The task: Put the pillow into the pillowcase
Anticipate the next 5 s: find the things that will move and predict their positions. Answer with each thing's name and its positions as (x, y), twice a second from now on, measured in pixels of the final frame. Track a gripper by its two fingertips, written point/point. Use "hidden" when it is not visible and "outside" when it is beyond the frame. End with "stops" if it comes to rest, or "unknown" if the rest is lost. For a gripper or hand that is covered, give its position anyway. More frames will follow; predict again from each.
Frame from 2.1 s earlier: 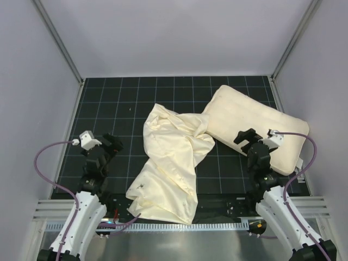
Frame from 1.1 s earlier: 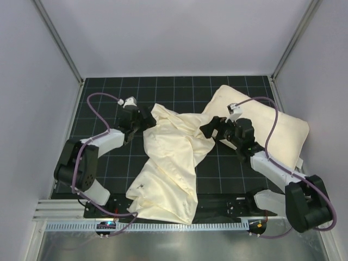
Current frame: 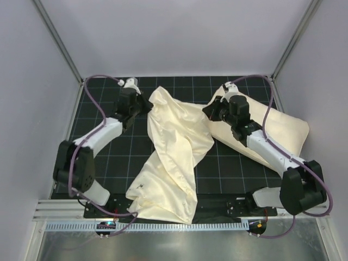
cream pillowcase: (172, 158) (171, 137) (192, 126) (175, 142) (153, 139) (151, 151) (150, 151) (149, 150) (149, 149) (146, 142) (137, 132)
robot's left gripper: (152, 105)/(152, 105) (133, 95)/(133, 95) (131, 93)/(131, 93) (125, 106)/(125, 106) (93, 114)/(93, 114) (83, 115)/(94, 99) (124, 129)/(139, 121) (133, 139)/(147, 131) (144, 128)/(158, 120) (143, 117)/(143, 117) (131, 111)/(148, 104)
robot's right gripper: (203, 109)/(204, 109) (217, 90)/(217, 90) (277, 69)/(278, 68) (199, 75)/(199, 75) (156, 58)/(158, 57) (167, 76)/(182, 74) (192, 136)/(206, 134) (186, 156)/(197, 153) (187, 152)/(192, 150) (184, 134)/(185, 134) (172, 102)/(188, 98)

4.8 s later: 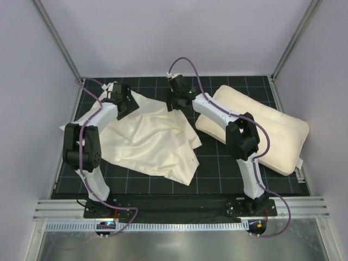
cream pillowcase: (137, 132) (136, 132) (136, 132) (136, 132) (136, 132) (136, 131) (135, 131) (134, 129) (133, 127) (134, 125) (135, 124)
robot's left gripper: (125, 115)/(136, 109) (120, 126)/(137, 118) (143, 136)/(162, 137) (166, 152)/(185, 163) (180, 167)/(196, 180) (180, 176)/(180, 176) (171, 172)/(171, 172) (162, 169)/(162, 169) (154, 169)/(154, 169) (167, 173)/(167, 173) (174, 166)/(174, 166)
robot's right gripper: (170, 108)/(182, 105) (193, 122)/(212, 118) (197, 136)/(211, 134) (201, 138)/(212, 138) (206, 139)/(217, 139) (202, 142)/(213, 142) (193, 144)/(203, 145) (191, 143)/(193, 143) (191, 106)/(191, 106) (197, 102)/(197, 102) (201, 100)/(215, 102)

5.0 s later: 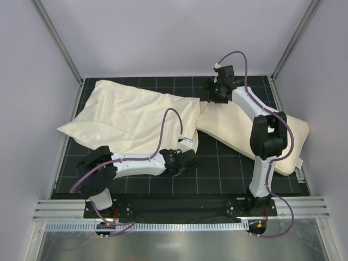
cream pillow with bear print: (254, 128) (254, 129) (258, 136) (264, 142) (267, 143) (268, 143) (268, 144) (264, 147) (247, 152) (237, 151) (234, 149)
robot's left gripper: (174, 166)/(174, 166) (173, 163)/(173, 163) (173, 165)/(173, 165) (170, 154)/(187, 162) (182, 139)/(194, 146) (186, 135)/(195, 141) (189, 136)/(190, 137) (186, 131)/(186, 131) (183, 127)/(183, 127) (181, 124)/(181, 124) (181, 135)/(181, 135)
robot's right gripper: (201, 100)/(216, 102) (210, 106)/(226, 108) (225, 115)/(226, 115) (233, 126)/(234, 126) (240, 126)/(241, 126) (241, 127)/(242, 127) (241, 128)/(242, 129) (231, 135)/(231, 136) (208, 145)/(208, 145) (199, 139)/(200, 139) (198, 122)/(198, 122)

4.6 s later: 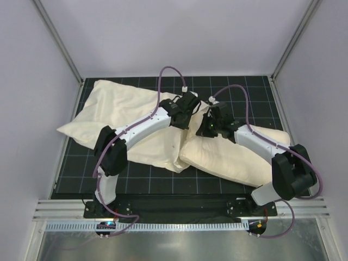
cream pillowcase: (136, 125) (136, 126) (136, 127) (136, 127) (136, 127) (133, 127) (128, 128) (127, 128) (127, 128) (125, 128) (123, 127)
cream pillow with bear print: (234, 150) (233, 148) (233, 146) (232, 145) (230, 144) (215, 142) (203, 143) (201, 143) (201, 142) (197, 143) (192, 144)
robot's left gripper: (182, 127)/(182, 127) (184, 134)/(184, 134) (195, 135)/(195, 135) (196, 136)/(196, 136) (194, 131)/(194, 131) (197, 126)/(197, 126) (186, 132)/(186, 133) (171, 115)/(187, 122) (171, 115)/(186, 122) (170, 119)/(170, 119) (178, 109)/(178, 109)
robot's right gripper: (197, 134)/(198, 134) (197, 123)/(197, 123) (192, 121)/(200, 123) (252, 121)/(268, 135) (267, 144)/(278, 161) (240, 140)/(241, 141) (228, 138)/(243, 146) (229, 141)/(245, 150) (228, 140)/(244, 149) (231, 142)/(233, 143) (221, 147)/(222, 147)

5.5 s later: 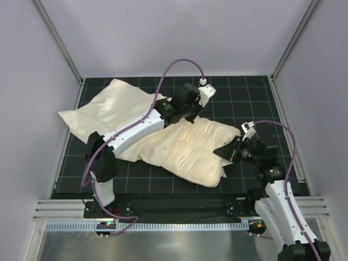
cream pillowcase: (128, 122) (134, 117) (133, 120) (132, 120) (132, 119) (132, 117) (132, 116) (133, 116) (129, 121) (136, 126) (138, 119)
cream pillow with bear print: (191, 145) (197, 140) (197, 142) (196, 140) (199, 132) (202, 126) (202, 126) (202, 128) (196, 135) (191, 135) (194, 130)
robot's left gripper: (197, 114)/(197, 114) (195, 109)/(197, 110) (187, 104)/(192, 108) (178, 99)/(193, 108) (146, 131)/(167, 135) (150, 160)/(169, 166) (158, 148)/(173, 153) (167, 144)/(167, 144) (177, 120)/(177, 121) (180, 106)/(180, 106) (191, 97)/(191, 97)
robot's right gripper: (214, 151)/(215, 151) (217, 146)/(218, 146) (217, 146)/(218, 145) (219, 142)/(220, 142) (231, 125)/(231, 126) (237, 117)/(238, 118) (236, 117)/(237, 118) (237, 120)/(237, 121) (236, 135)/(237, 136) (228, 145)/(231, 148) (235, 128)/(250, 141)

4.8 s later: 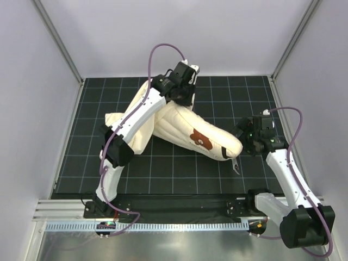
cream pillowcase: (139, 118) (137, 120) (137, 122) (137, 122) (137, 122) (149, 110) (154, 108) (153, 109) (150, 106) (146, 102) (144, 103)
cream pillow with bear print: (194, 132) (195, 127) (196, 126) (196, 126) (195, 125) (199, 127) stops
robot's left gripper: (190, 105)/(190, 105) (187, 92)/(200, 97) (178, 78)/(197, 85) (177, 87)/(195, 92) (180, 92)/(197, 97) (181, 82)/(201, 89) (140, 124)/(161, 128) (136, 133)/(153, 136) (128, 97)/(128, 97) (120, 91)/(139, 89) (149, 112)/(163, 115)
robot's right gripper: (228, 135)/(242, 148) (251, 118)/(265, 132) (252, 109)/(266, 120) (226, 127)/(237, 126) (227, 120)/(228, 121) (238, 127)/(240, 129) stops

